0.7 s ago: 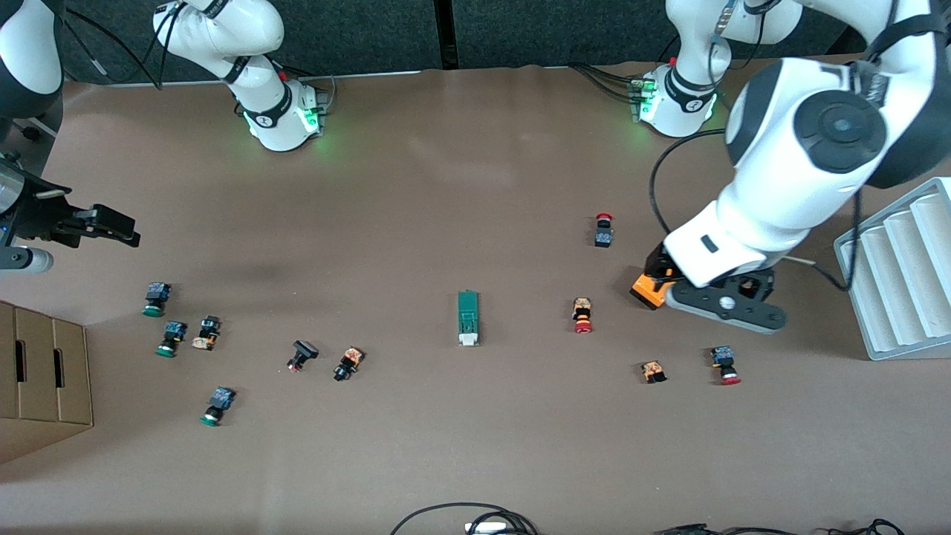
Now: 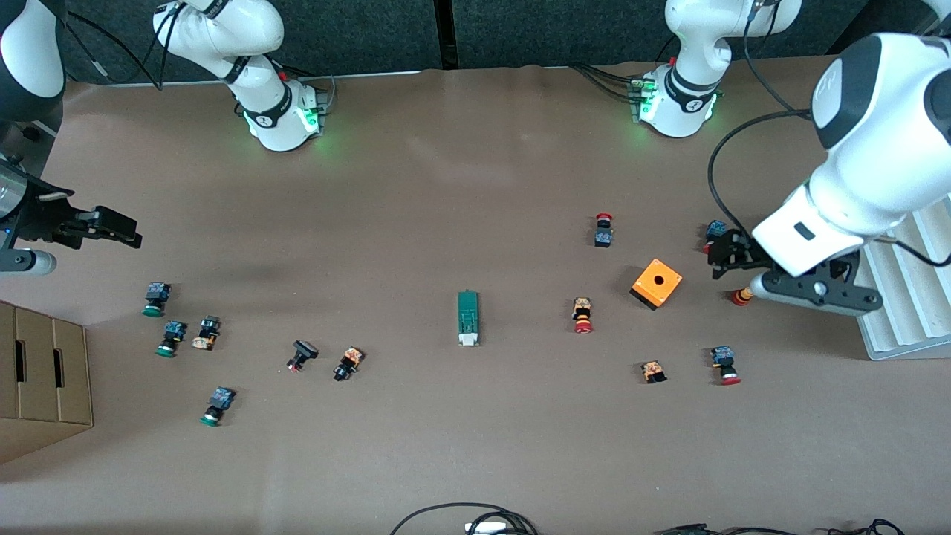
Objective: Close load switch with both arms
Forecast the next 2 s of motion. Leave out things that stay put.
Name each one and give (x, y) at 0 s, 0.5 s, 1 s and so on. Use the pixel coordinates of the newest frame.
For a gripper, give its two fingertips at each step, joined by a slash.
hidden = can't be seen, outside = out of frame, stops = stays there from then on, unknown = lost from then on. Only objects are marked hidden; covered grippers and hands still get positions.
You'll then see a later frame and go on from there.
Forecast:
robot's left gripper: (717, 274)/(779, 286) (738, 238)/(798, 244) (745, 235)/(805, 240) stops

